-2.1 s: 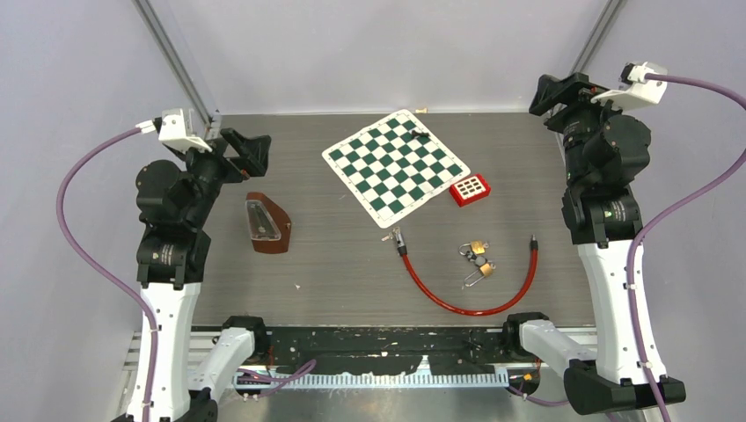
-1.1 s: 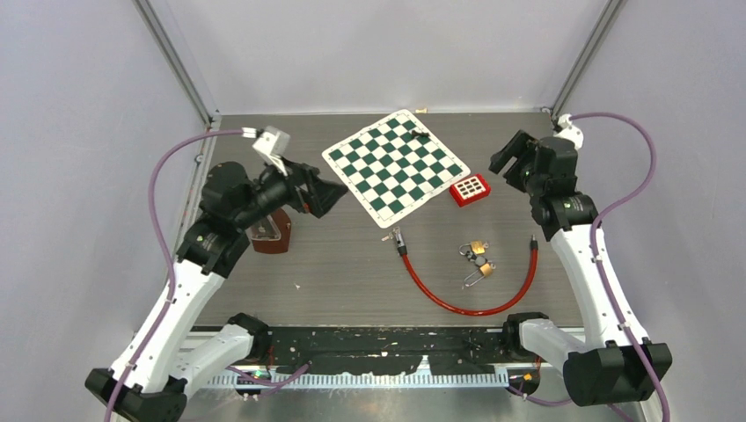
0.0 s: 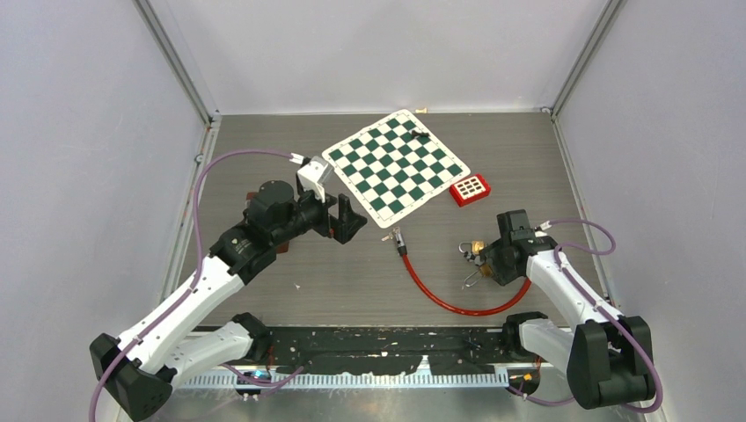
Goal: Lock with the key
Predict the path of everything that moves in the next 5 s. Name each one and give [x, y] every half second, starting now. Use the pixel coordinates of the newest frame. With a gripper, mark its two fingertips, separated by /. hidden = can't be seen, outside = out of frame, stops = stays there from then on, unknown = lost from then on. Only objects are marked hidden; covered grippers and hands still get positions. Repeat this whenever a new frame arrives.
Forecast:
long-shackle brass padlock: [479, 274] [480, 275] [481, 277] [481, 277] [476, 261] [438, 193] [394, 198] [372, 206] hidden [367, 212] [362, 217]
key with grey keychain: [476, 259] [476, 259] [476, 259] [475, 258] [469, 244] [433, 181] [384, 193] [359, 209] hidden [356, 221] [351, 227]
robot's left gripper: [339, 201]/[366, 218] [331, 206]/[360, 221] [329, 209]/[358, 224] [326, 208]/[356, 223] [319, 202]/[350, 217] [330, 183]/[361, 198] [321, 180]/[348, 183] [352, 207]/[365, 210] [362, 215]/[367, 214] [348, 206]/[357, 204] [349, 205]/[360, 206]
robot's right gripper: [483, 261]/[493, 277] [482, 260]/[491, 272] [482, 268]/[494, 282] [482, 268]/[494, 281] [482, 244]/[489, 251] [434, 181]/[442, 184] [375, 192]/[381, 186] [367, 221]/[372, 212] [369, 215]/[373, 206] [367, 218]/[371, 208] [361, 226]/[364, 215]

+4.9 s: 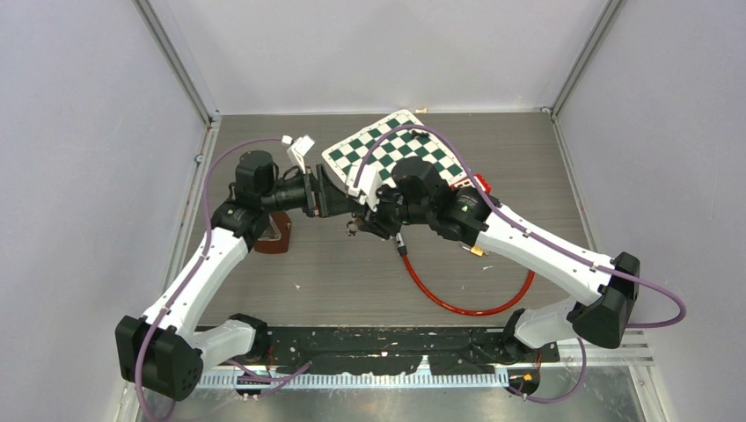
long-shackle brass padlock: [362, 217] [359, 218] [357, 219] [359, 219] [356, 210] [353, 196] [356, 186] [356, 179] [356, 179] [356, 178] [363, 182]
key with grey keychain: [352, 227] [348, 228] [343, 234] [337, 232] [330, 221] [328, 210] [331, 202] [331, 195] [334, 192] [337, 182] [345, 189]
robot's left gripper: [348, 204]/[360, 205] [357, 214]/[363, 216] [360, 223]/[361, 222] [355, 220]/[356, 220] [347, 207]/[348, 206] [344, 194]/[345, 194] [346, 184]/[346, 184] [344, 177]/[344, 177] [345, 177]/[345, 177] [343, 178]/[345, 182] [331, 162]/[343, 184]
robot's right gripper: [362, 225]/[365, 215] [358, 225]/[361, 214] [360, 226]/[363, 216] [360, 233]/[373, 206] [368, 222]/[382, 197] [369, 203]/[379, 183] [363, 188]/[366, 176] [363, 188]/[366, 176] [365, 183]/[367, 174] [366, 179]/[366, 178] [383, 174]/[383, 173]

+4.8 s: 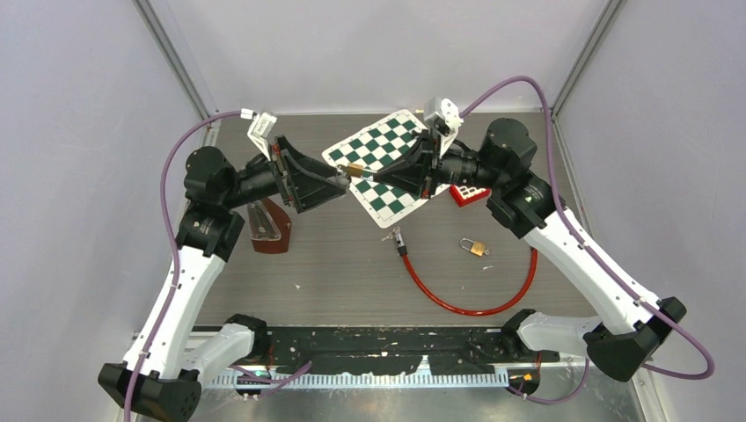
long-shackle brass padlock: [360, 171] [366, 193] [368, 205] [364, 206] [360, 205] [359, 204] [358, 201] [357, 196] [356, 191] stops
key with grey keychain: [342, 175] [348, 203] [351, 219] [347, 220] hidden [346, 223] [345, 221] [344, 217] [343, 214] stops
robot's left gripper: [337, 172]/[345, 186] [332, 161]/[344, 188] [360, 186]/[359, 206] [363, 199]/[362, 211] [361, 203]/[362, 213] [360, 209]/[361, 210] [359, 205]/[359, 206] [358, 200]/[358, 201] [356, 197]/[357, 198] [359, 197]/[359, 198] [359, 192]/[359, 193]
robot's right gripper: [375, 174]/[375, 173] [384, 188]/[384, 187] [380, 205]/[380, 204] [374, 206]/[375, 206] [372, 204]/[372, 203] [372, 202]/[372, 202] [370, 205]/[376, 190] [376, 192]/[383, 180] [375, 185]/[376, 184] [371, 186]/[371, 186] [368, 181]/[369, 181]

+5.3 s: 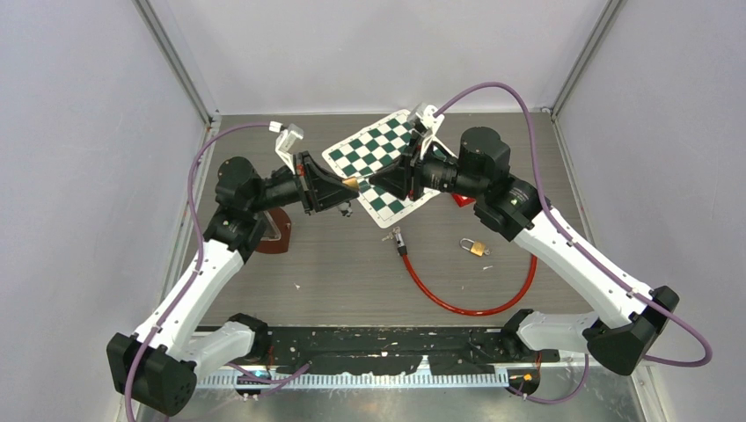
long-shackle brass padlock: [357, 182] [357, 169] [354, 159] [351, 153] [347, 156] [350, 161] [351, 167] [352, 170] [356, 165] [372, 152] [348, 206]
key with grey keychain: [345, 207] [349, 196] [349, 188] [347, 183] [337, 188] [337, 181] [338, 185] [335, 196] [335, 203] [328, 212] [311, 243]
robot's left gripper: [359, 190]/[359, 191] [359, 176]/[359, 176] [359, 166]/[359, 166] [355, 160]/[355, 160] [353, 158]/[354, 167] [340, 171]/[350, 184] [340, 180]/[351, 192] [342, 183]/[343, 184] [342, 192]/[343, 194] [336, 203]/[338, 203] [313, 225]/[316, 225]
robot's right gripper: [369, 180]/[373, 174] [368, 174]/[382, 158] [357, 146]/[363, 141] [347, 145]/[350, 141] [347, 143]/[347, 143] [348, 147]/[349, 147] [348, 153]/[348, 153] [347, 157]/[348, 157] [360, 146]/[360, 145] [368, 141]/[368, 141] [340, 204]/[340, 204]

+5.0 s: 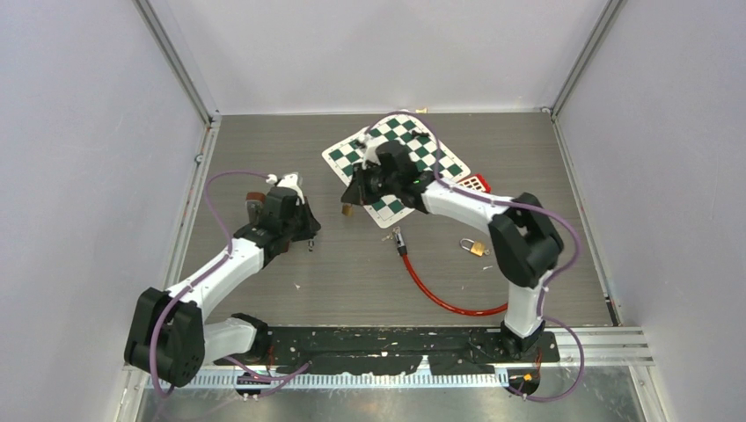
long-shackle brass padlock: [349, 205] [329, 237] [328, 242] [330, 241] [330, 241] hidden hidden [309, 239] stops
key with grey keychain: [311, 242] [300, 255] [305, 253] stops
robot's left gripper: [315, 226]/[317, 225] [300, 240]/[306, 239] [287, 237]/[299, 233] [297, 229]/[313, 225] [338, 235]/[351, 236] [341, 241]/[350, 241] [315, 243]/[327, 241] [327, 231]/[343, 230] stops
robot's right gripper: [343, 200]/[344, 200] [322, 235]/[322, 235] [311, 239]/[324, 237] [326, 219]/[348, 213] [395, 208]/[417, 208] [429, 211]/[450, 214] [464, 219]/[484, 226] [468, 237]/[493, 246] [461, 244]/[480, 257] [471, 244]/[491, 261] [474, 238]/[495, 253]

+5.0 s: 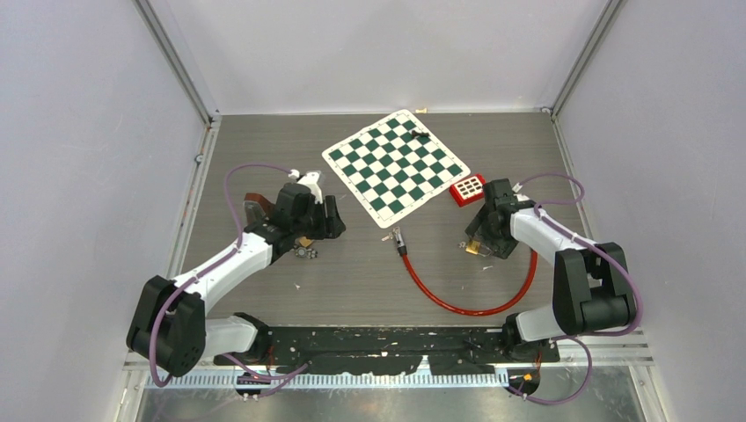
short-shackle brass padlock: [477, 248] [476, 247] [476, 247] [475, 247] [474, 247] [472, 244] [453, 224] [420, 205] [414, 188] [412, 187] [407, 186]
robot's left gripper: [327, 226]/[344, 226] [326, 225]/[344, 225] [326, 225]/[344, 225] [326, 225]/[344, 225] [326, 224]/[344, 225] [324, 221]/[341, 221] [341, 209]/[359, 211] [388, 194]/[403, 194] [399, 188]/[411, 189] [401, 187]/[409, 187] [406, 184]/[407, 184]
robot's right gripper: [474, 238]/[495, 253] [460, 228]/[478, 240] [466, 224]/[485, 233] [469, 240]/[488, 257] [470, 239]/[482, 258] [472, 243]/[478, 253] [457, 223]/[464, 234] [417, 199]/[423, 211] [407, 182]/[412, 195] [405, 181]/[410, 194] [401, 176]/[410, 197]

